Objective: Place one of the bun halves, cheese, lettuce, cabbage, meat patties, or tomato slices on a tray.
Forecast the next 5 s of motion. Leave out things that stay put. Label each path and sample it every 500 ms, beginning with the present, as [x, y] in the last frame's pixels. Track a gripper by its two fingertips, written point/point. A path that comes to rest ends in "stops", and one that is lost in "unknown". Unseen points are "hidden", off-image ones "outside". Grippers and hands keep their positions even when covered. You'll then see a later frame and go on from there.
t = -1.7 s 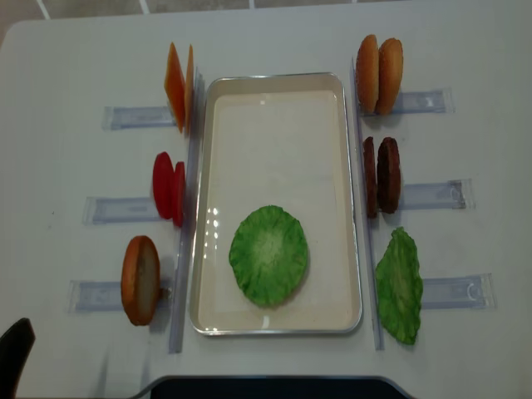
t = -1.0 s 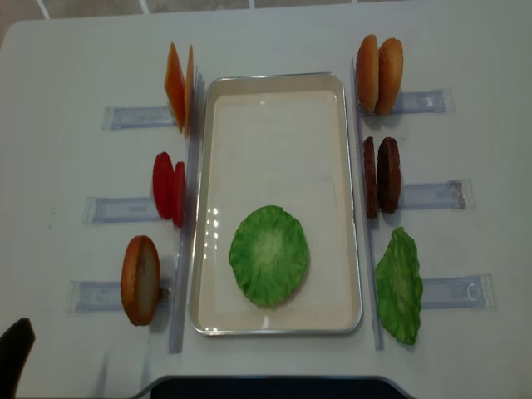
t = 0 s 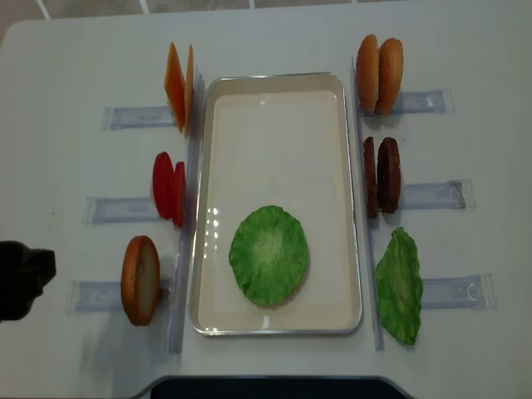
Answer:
black robot gripper: [12, 281]/[54, 273] [34, 239]/[74, 232] [45, 213]/[85, 208] [49, 201]/[89, 198] [49, 200]/[90, 197] [52, 197]/[92, 194] [60, 184]/[100, 180] [70, 171]/[108, 165] [90, 174]/[128, 168] [131, 179]/[169, 176] [151, 184]/[189, 183]

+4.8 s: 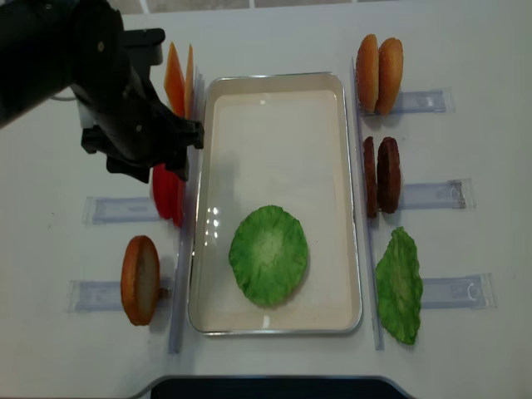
red tomato slice: [179, 195] [179, 195] [179, 195] [179, 195] [179, 195] [179, 195] [178, 195] [185, 190] [206, 183] [243, 189] [262, 214]
black robot gripper: [147, 183]/[186, 181] [155, 186]/[192, 184] [162, 188]/[198, 187] [167, 190]/[198, 189] [168, 191]/[193, 190] [174, 191]/[184, 190] [175, 193]/[181, 192] [177, 188]/[185, 187] [197, 182]/[203, 179] [232, 189]/[237, 185] [250, 215]/[255, 211]

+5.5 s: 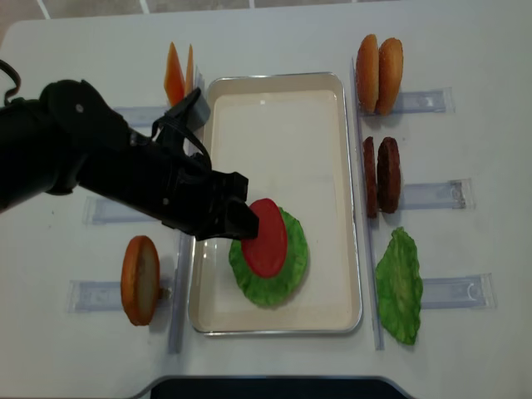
red tomato slice: [264, 238] [273, 240] [275, 250] [274, 248] [274, 248] [272, 249] [268, 252] [265, 254] [263, 257] stops
black robot gripper: [251, 239]/[257, 234] [261, 241]/[266, 237] [263, 249]/[269, 244] [262, 247]/[268, 243] [262, 247]/[268, 243] [256, 249]/[268, 244] [247, 254]/[268, 246] [228, 239]/[255, 234] [204, 213]/[233, 211] [167, 191]/[199, 191] [108, 178]/[142, 175]

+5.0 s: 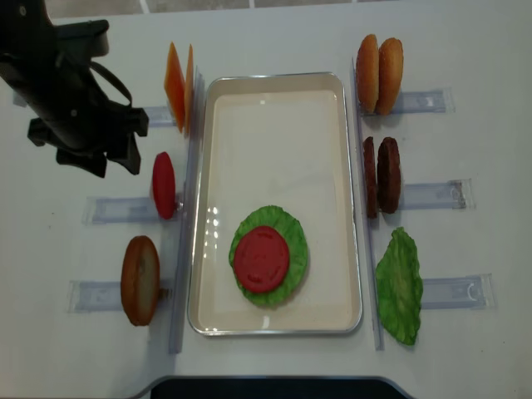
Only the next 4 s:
black robot gripper: [103, 177]/[137, 174] [73, 184]/[109, 180] [47, 200]/[84, 195] [28, 256]/[67, 250] [13, 309]/[54, 301] [3, 319]/[41, 310] [0, 314]/[26, 306] [0, 318]/[15, 311] [0, 322]/[3, 315]

